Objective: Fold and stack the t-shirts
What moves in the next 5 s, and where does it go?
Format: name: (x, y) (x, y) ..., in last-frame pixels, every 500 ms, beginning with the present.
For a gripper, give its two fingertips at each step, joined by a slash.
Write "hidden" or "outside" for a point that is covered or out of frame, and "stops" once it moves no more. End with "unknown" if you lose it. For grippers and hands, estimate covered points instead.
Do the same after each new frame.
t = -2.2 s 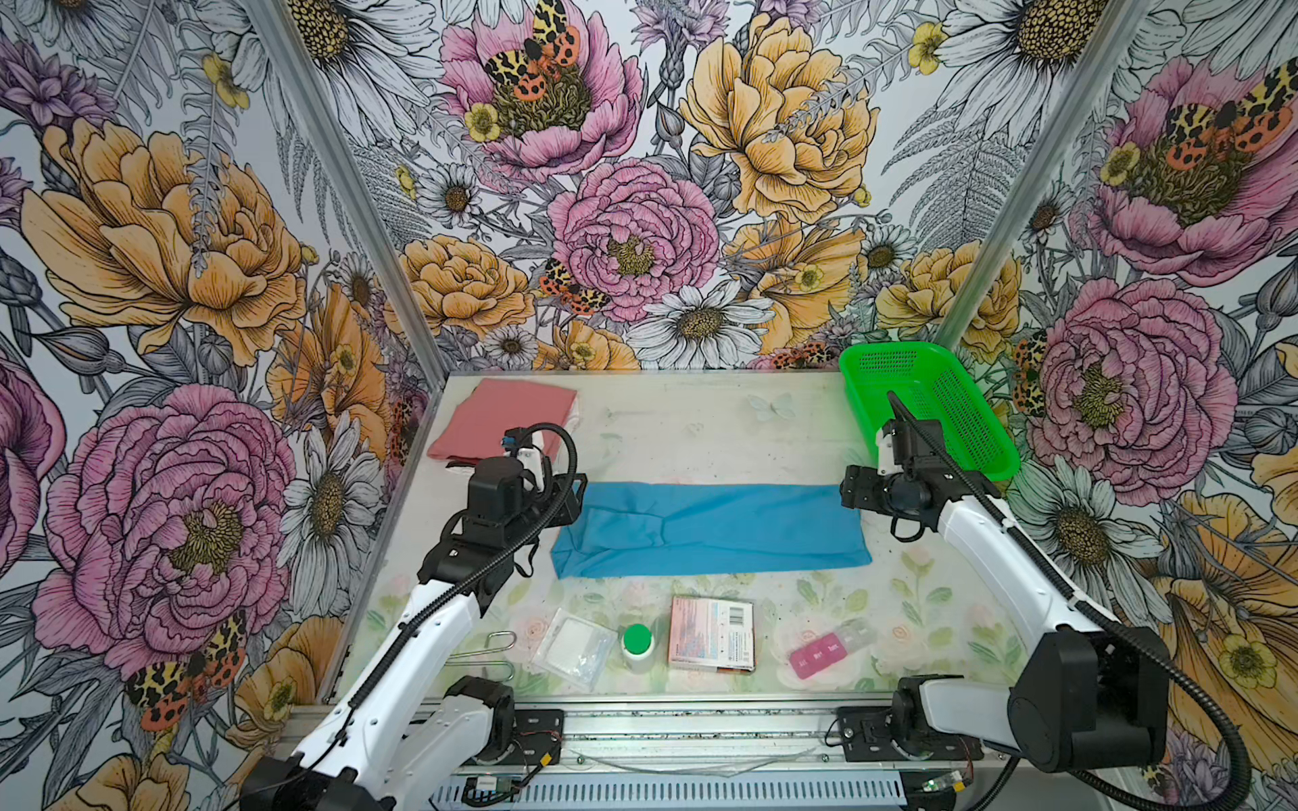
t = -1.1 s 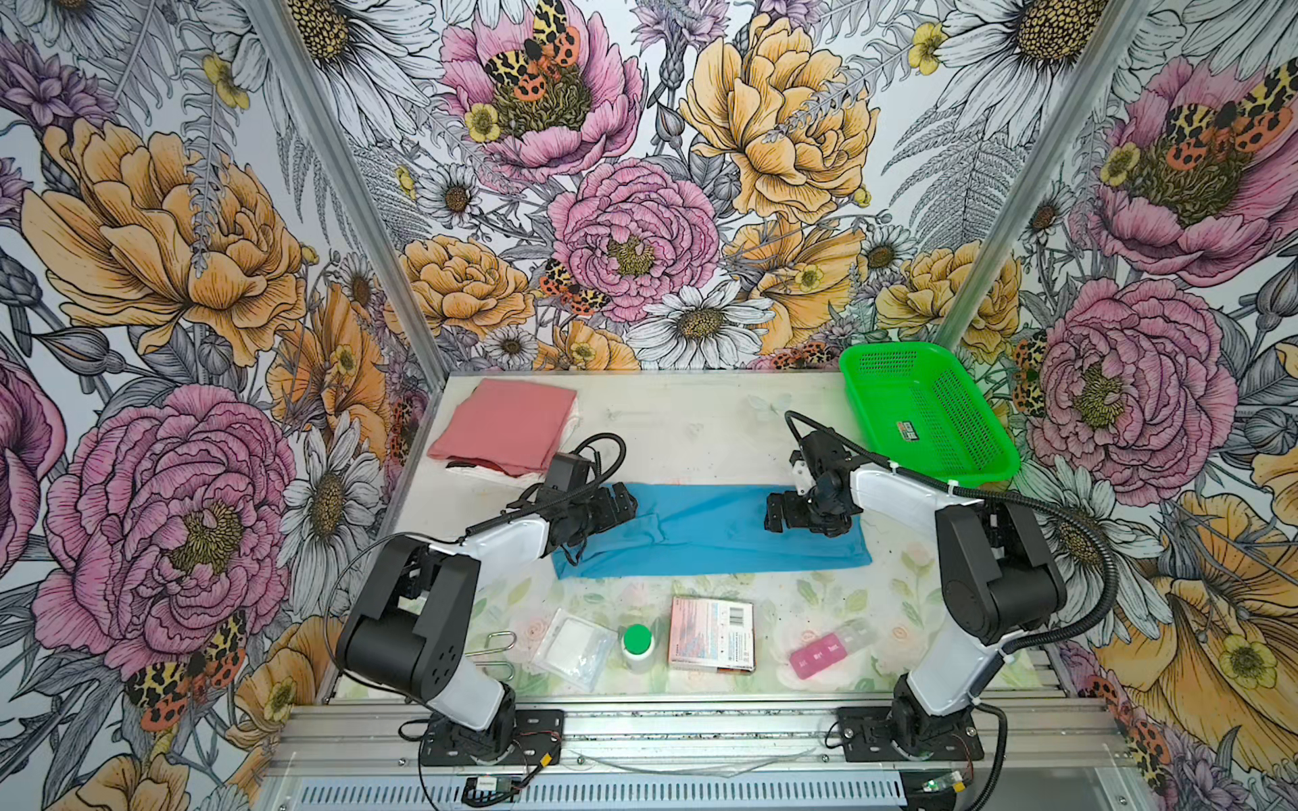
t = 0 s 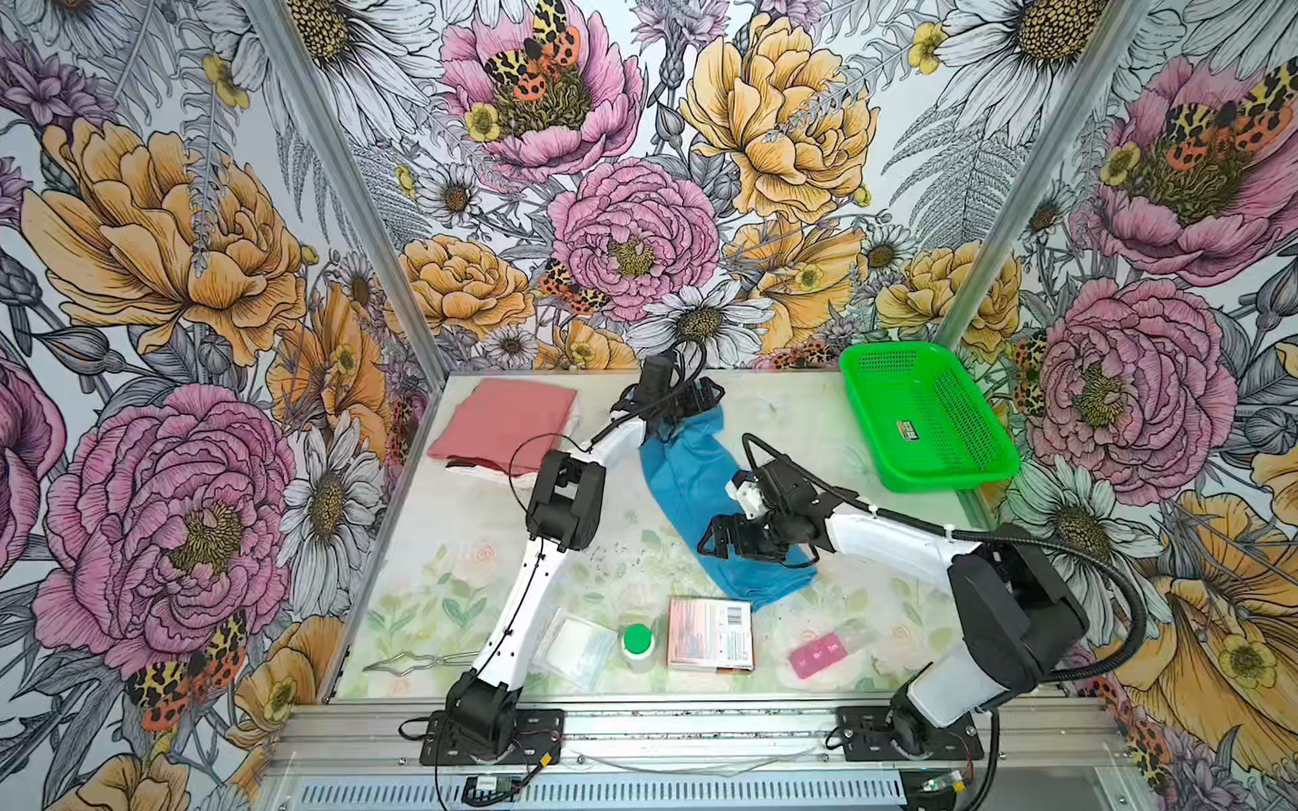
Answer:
blue t-shirt: (720, 505) (716, 501) (716, 501) (709, 488) (704, 472) (704, 469) (704, 468) (703, 471) (696, 478) stops
robot's left gripper: (692, 403)/(723, 390) (646, 408)/(682, 394) (663, 443)/(705, 437) (663, 415)/(702, 407) (659, 398)/(695, 387) (625, 434)/(666, 425) (599, 465)/(641, 453) (595, 463)/(636, 451) (616, 517)/(657, 510) (633, 564)/(673, 562) (645, 589)/(667, 588)
robot's right gripper: (700, 548)/(740, 552) (734, 525)/(778, 530) (741, 561)/(789, 557) (742, 573)/(790, 567) (709, 578)/(754, 567) (697, 536)/(741, 525) (699, 518)/(743, 504) (720, 555)/(762, 535) (679, 572)/(722, 554) (711, 547)/(754, 539) (745, 576)/(769, 572)

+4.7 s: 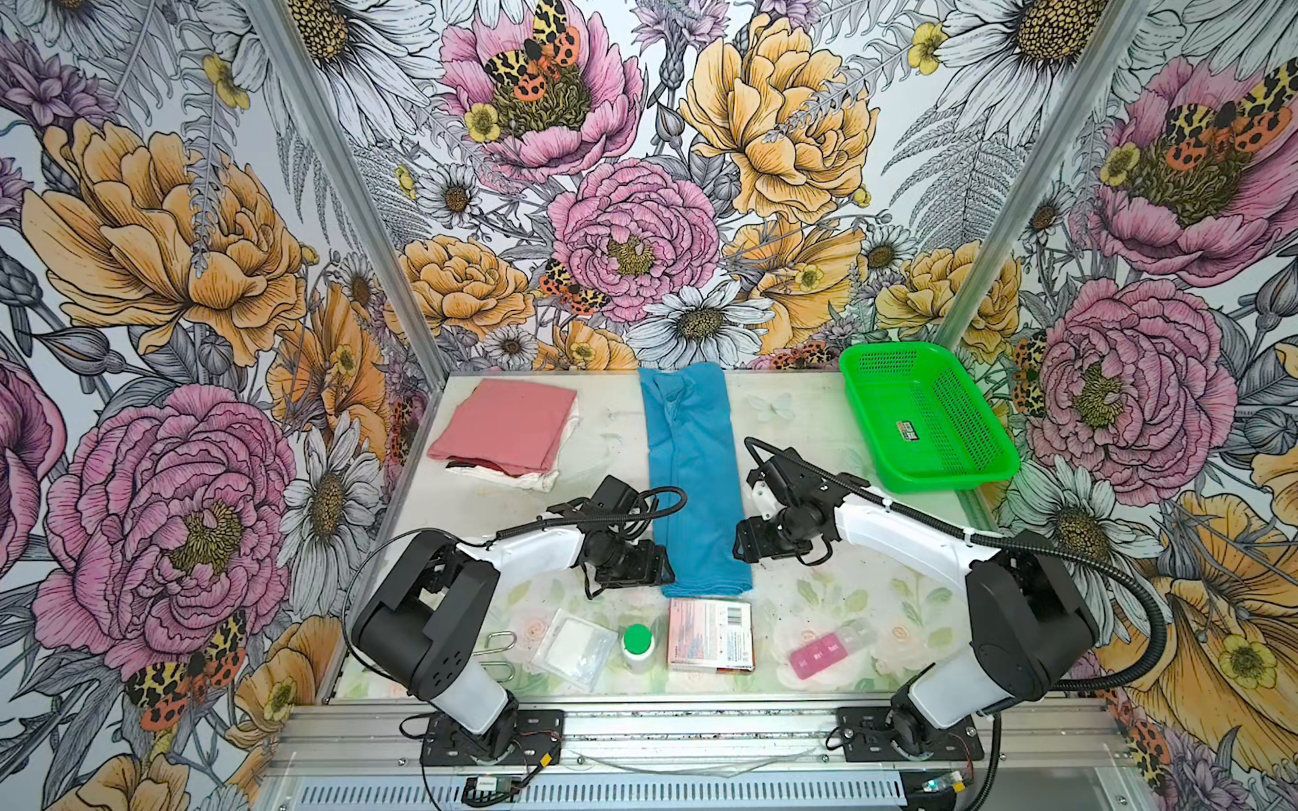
blue t-shirt: (694, 481) (694, 481) (694, 481) (694, 479) (692, 472) (692, 476) (690, 465) (689, 456) stops
robot's left gripper: (639, 582)/(672, 580) (652, 594)/(663, 593) (660, 593)/(672, 592) (666, 590)/(667, 590) (665, 564)/(667, 564) (663, 561)/(664, 561) (659, 491)/(660, 491) (663, 463)/(664, 463) (653, 446)/(667, 440) (635, 450)/(668, 438) (607, 472)/(640, 456)
robot's right gripper: (734, 554)/(767, 550) (744, 578)/(767, 575) (737, 583)/(756, 580) (744, 579)/(746, 579) (743, 563)/(745, 563) (747, 568)/(748, 568) (732, 501)/(733, 501) (720, 455)/(721, 455) (721, 444)/(743, 451) (700, 440)/(736, 446) (670, 443)/(702, 452)

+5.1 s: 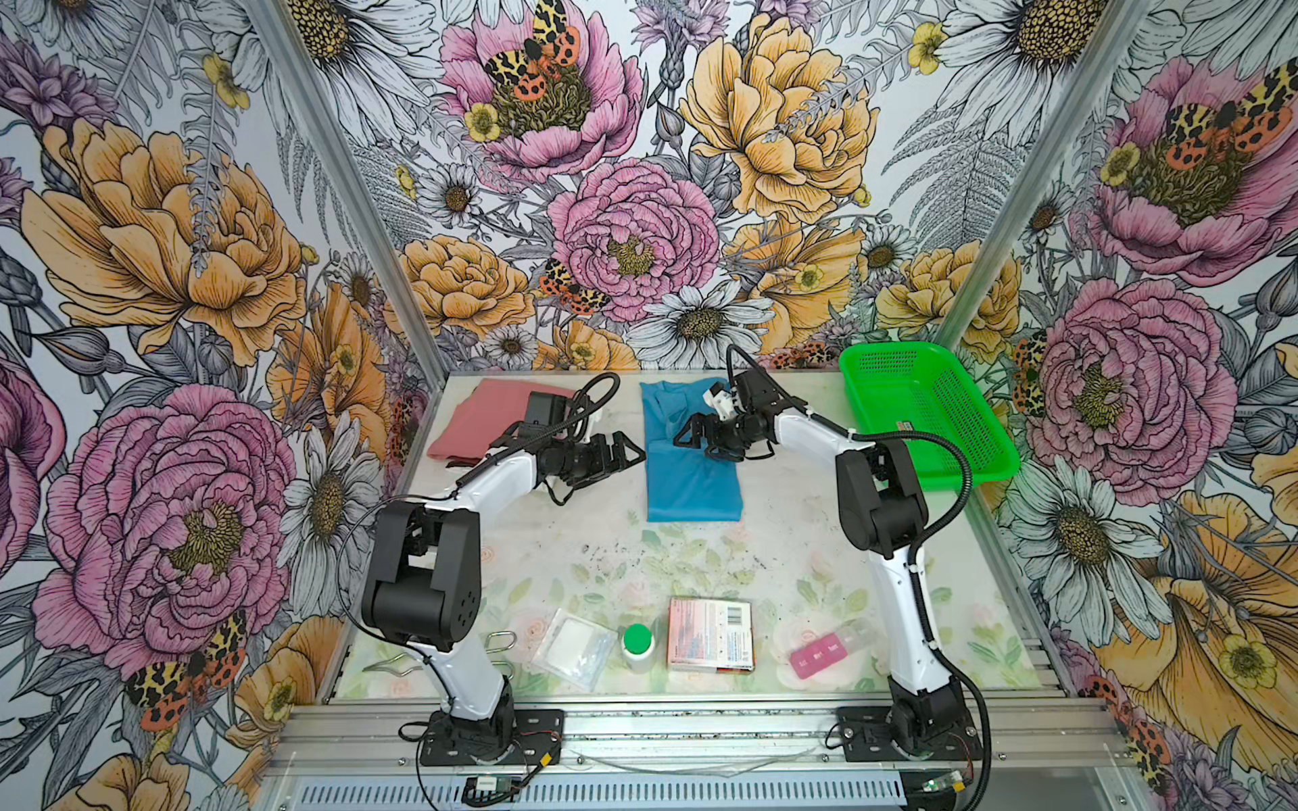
blue t-shirt: (689, 452) (692, 448) (690, 448) (689, 448) (689, 448) (689, 459) (689, 487) stops
robot's left gripper: (612, 472)/(645, 457) (639, 511)/(669, 502) (655, 519)/(667, 516) (651, 521)/(668, 516) (649, 514)/(664, 509) (657, 517)/(658, 517) (644, 552)/(645, 552) (646, 532)/(647, 532) (666, 456)/(667, 456) (658, 443)/(681, 431) (625, 445)/(655, 429)
robot's right gripper: (675, 442)/(706, 453) (710, 436)/(743, 449) (731, 510)/(757, 515) (733, 515)/(749, 517) (737, 514)/(738, 514) (731, 518)/(732, 518) (735, 552)/(737, 551) (739, 547)/(740, 547) (747, 485)/(748, 486) (730, 449)/(757, 463) (685, 441)/(715, 449)

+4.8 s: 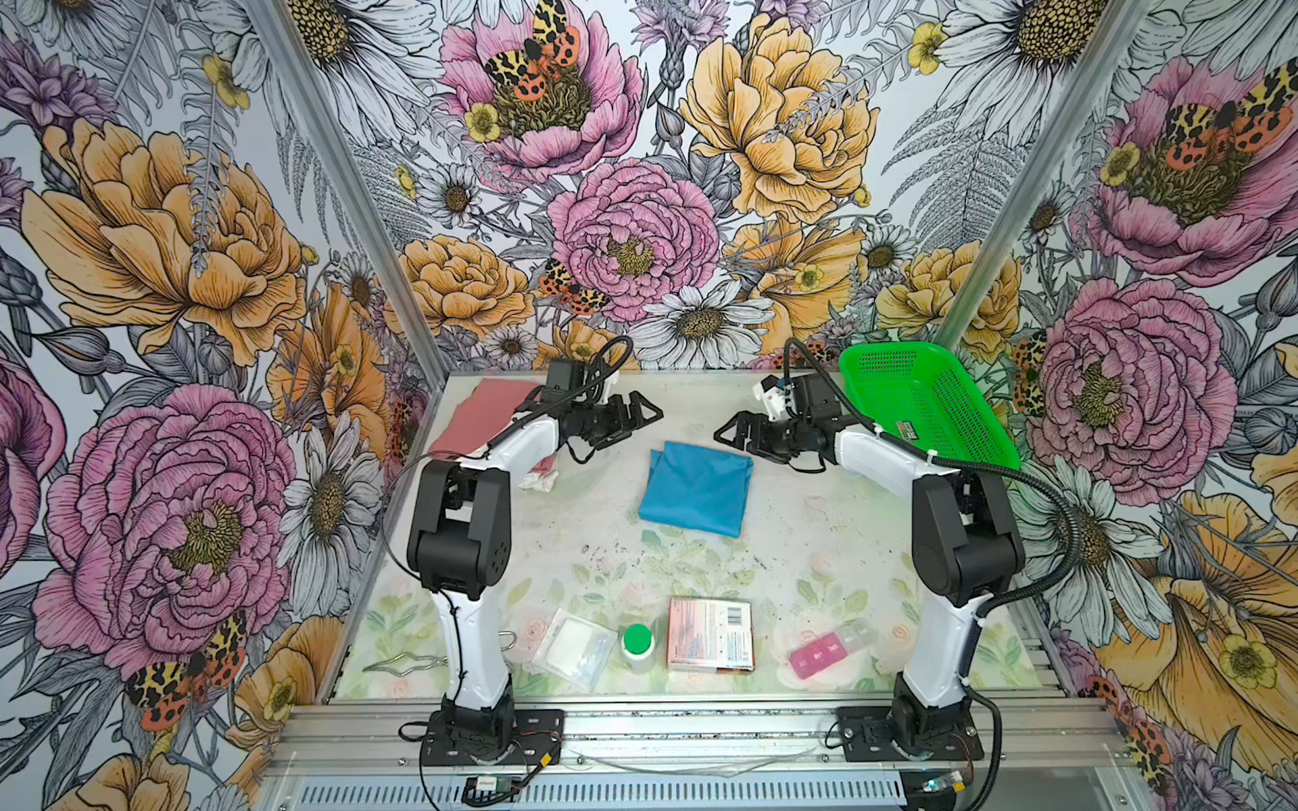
blue t-shirt: (698, 489) (698, 489) (698, 489) (698, 491) (699, 494) (691, 493) (663, 480) (573, 427) (519, 406) (517, 421) (511, 420)
robot's left gripper: (633, 432)/(663, 416) (620, 468)/(651, 451) (638, 484)/(676, 473) (639, 485)/(682, 480) (656, 495)/(700, 494) (700, 499)/(708, 499) (631, 472)/(638, 474) (506, 389)/(514, 391) (501, 403)/(508, 405) (480, 401)/(521, 413) (458, 370)/(508, 378)
robot's right gripper: (714, 436)/(745, 448) (691, 450)/(721, 461) (740, 439)/(779, 448) (739, 497)/(784, 492) (738, 510)/(783, 500) (735, 510)/(780, 500) (750, 482)/(797, 477) (764, 495)/(811, 491) (768, 495)/(815, 492) stops

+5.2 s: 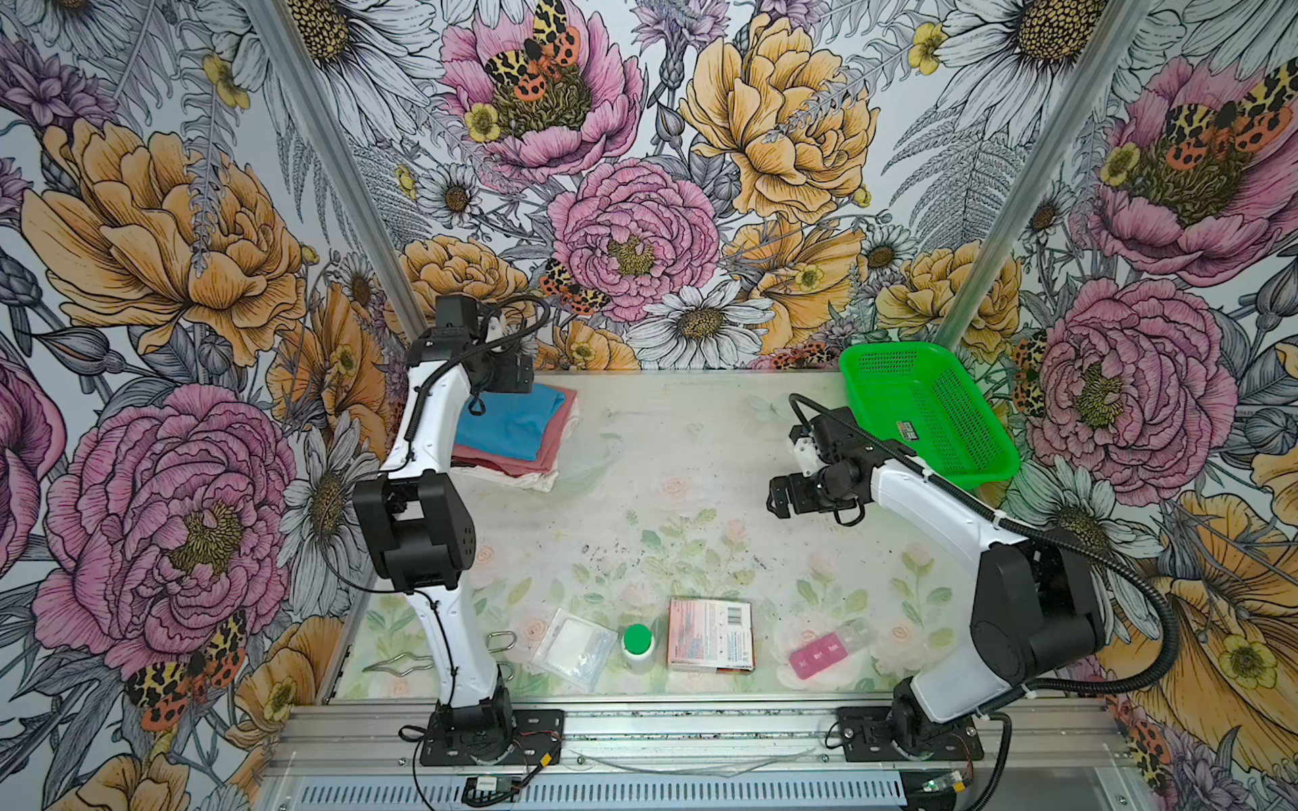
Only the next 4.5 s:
robot's left gripper: (485, 376)/(533, 377) (540, 424)/(594, 430) (520, 476)/(575, 480) (496, 493)/(550, 490) (477, 479)/(531, 470) (482, 473)/(534, 466) stops
robot's right gripper: (768, 506)/(814, 500) (721, 520)/(760, 491) (746, 522)/(788, 488) (801, 493)/(854, 479) (808, 482)/(861, 472) (852, 470)/(907, 476) stops

